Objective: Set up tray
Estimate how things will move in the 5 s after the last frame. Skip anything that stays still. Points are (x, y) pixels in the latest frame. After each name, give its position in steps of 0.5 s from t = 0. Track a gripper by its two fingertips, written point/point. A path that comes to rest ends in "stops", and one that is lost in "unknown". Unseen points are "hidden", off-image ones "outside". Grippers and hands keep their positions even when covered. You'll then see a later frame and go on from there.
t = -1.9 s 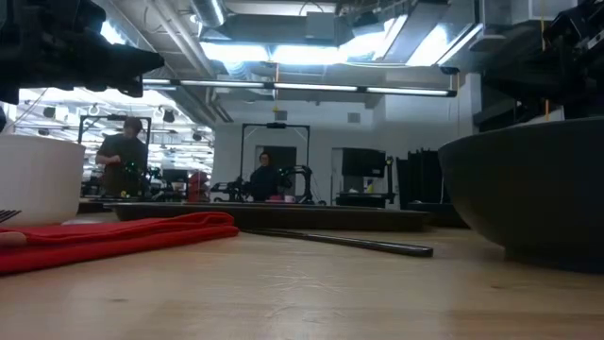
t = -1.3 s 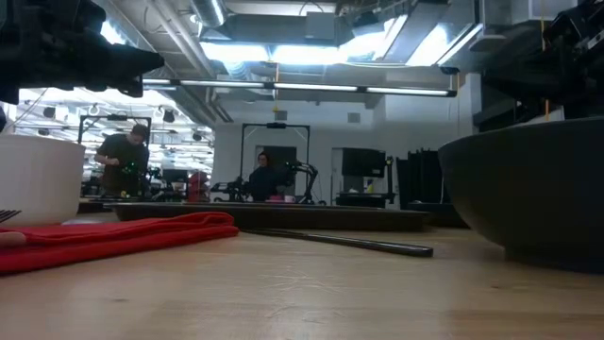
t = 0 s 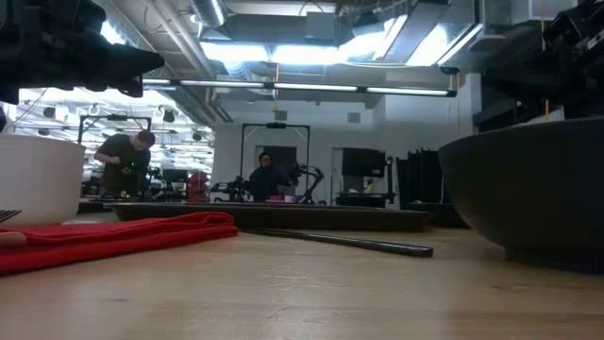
robot's left gripper: (163, 61)/(160, 59) (163, 61)/(160, 59) (175, 79)/(175, 78) (174, 78)/(173, 76) (173, 77)/(173, 77) (182, 75)/(182, 75) (208, 75)/(208, 75) (215, 56)/(215, 56) (217, 82)/(217, 82) (208, 51)/(208, 51) (152, 69)/(153, 69)
robot's right gripper: (485, 77)/(483, 81) (484, 79)/(481, 82) (483, 79)/(481, 82) (482, 72)/(480, 74) (480, 54)/(479, 54) (450, 60)/(450, 60) (422, 72)/(423, 72) (421, 70)/(421, 71) (421, 71)/(421, 71) (421, 56)/(421, 57) (421, 60)/(421, 61)

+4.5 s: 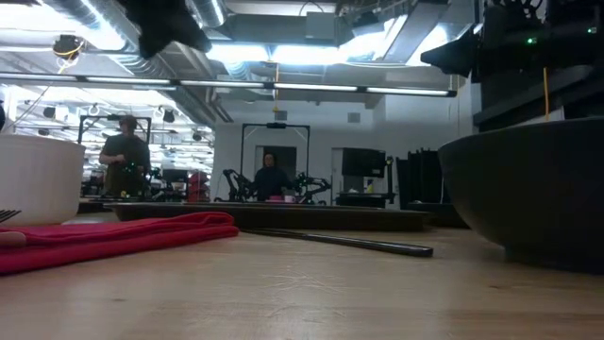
robot's left gripper: (208, 51)/(208, 51) (152, 69)/(153, 69) (103, 83)/(103, 83) (98, 85)/(100, 84) (81, 92)/(91, 89) (61, 118)/(65, 117) (45, 121)/(47, 122) (41, 120)/(42, 121) (50, 121)/(51, 122) (48, 120)/(48, 121) (24, 144)/(22, 146)

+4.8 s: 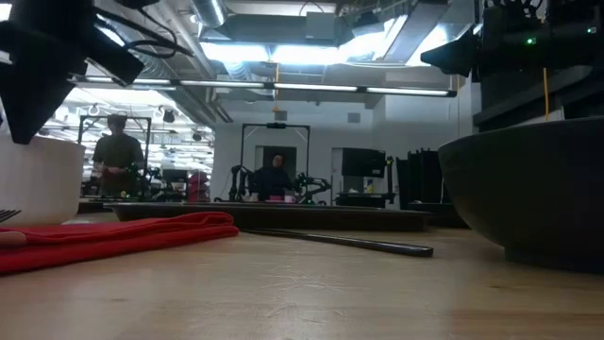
white mug: (26, 180) (26, 180) (26, 180) (26, 180) (26, 180) (32, 173) (61, 136) (107, 125) (160, 142) (196, 157) (223, 167)
robot's left gripper: (24, 142)/(22, 144) (30, 146)/(28, 147) (17, 166)/(14, 168) (35, 144)/(34, 144) (34, 151)/(34, 151) (32, 151)/(32, 151) (67, 109)/(67, 109) (104, 91)/(104, 91) (163, 125)/(163, 125) (218, 135)/(218, 135) (222, 149)/(222, 149)

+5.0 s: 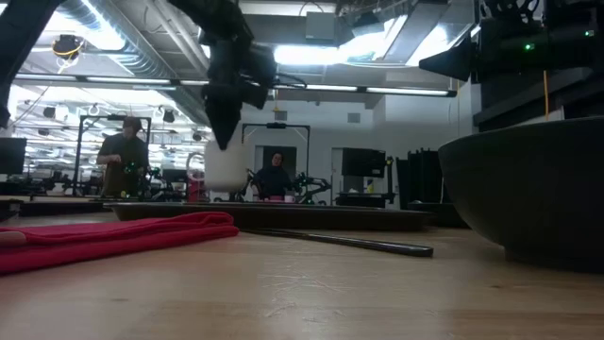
white mug: (223, 167) (219, 179) (222, 186) stops
robot's left gripper: (222, 149)/(222, 149) (218, 164)/(218, 164) (222, 171)/(222, 171) (223, 171)/(223, 171) (228, 172)/(228, 172) (220, 177)/(220, 177) (222, 178)/(221, 178) (223, 178)/(222, 179) (224, 178)/(222, 178) (227, 154)/(225, 154) (251, 132)/(251, 131)

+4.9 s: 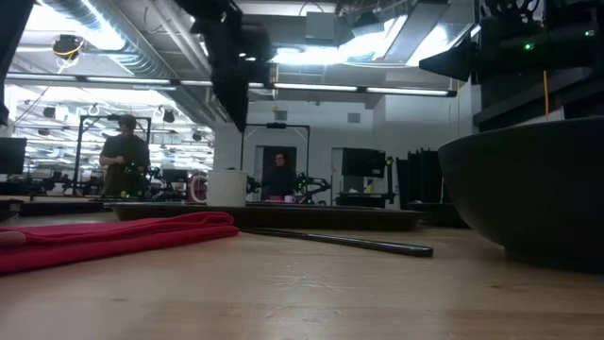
robot's left gripper: (245, 131)/(244, 130) (255, 147)/(255, 147) (250, 136)/(250, 136) (243, 131)/(243, 131) stops
robot's right gripper: (420, 64)/(420, 65) (419, 74)/(420, 74) (420, 84)/(421, 85) (445, 86)/(447, 87) (463, 93)/(465, 94) (469, 130)/(471, 130) (468, 142)/(470, 143) (471, 162)/(472, 162) (458, 184)/(460, 184) (447, 182)/(450, 182) (457, 198)/(462, 196)

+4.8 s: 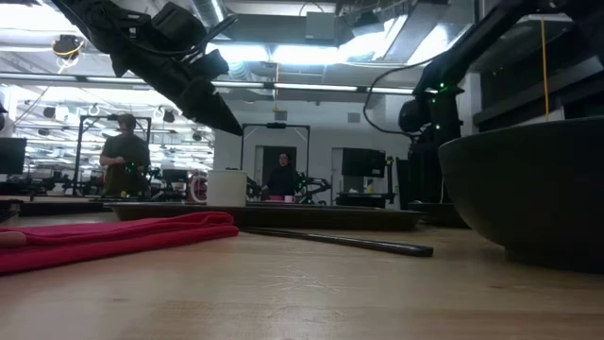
black plate: (467, 214) (467, 214) (467, 214) (467, 214) (467, 214) (465, 214) (457, 213) (460, 211) (454, 195) (446, 163) (439, 143)
robot's left gripper: (242, 133)/(242, 133) (243, 132)/(243, 132) (243, 132)/(243, 132) (243, 132)/(243, 132) (243, 132)/(243, 132) (243, 132)/(243, 132) (243, 132)/(243, 132) (244, 129)/(244, 129) (246, 127)/(246, 127) (264, 100)/(264, 100) (272, 75)/(272, 76)
robot's right gripper: (452, 192)/(458, 191) (464, 197)/(468, 194) (460, 198)/(461, 196) (466, 204)/(467, 203) (463, 212)/(463, 210) (462, 216)/(463, 214) (474, 212)/(474, 211) (479, 205)/(479, 205) (463, 163)/(463, 163) (466, 122)/(466, 122) (459, 120)/(459, 120)

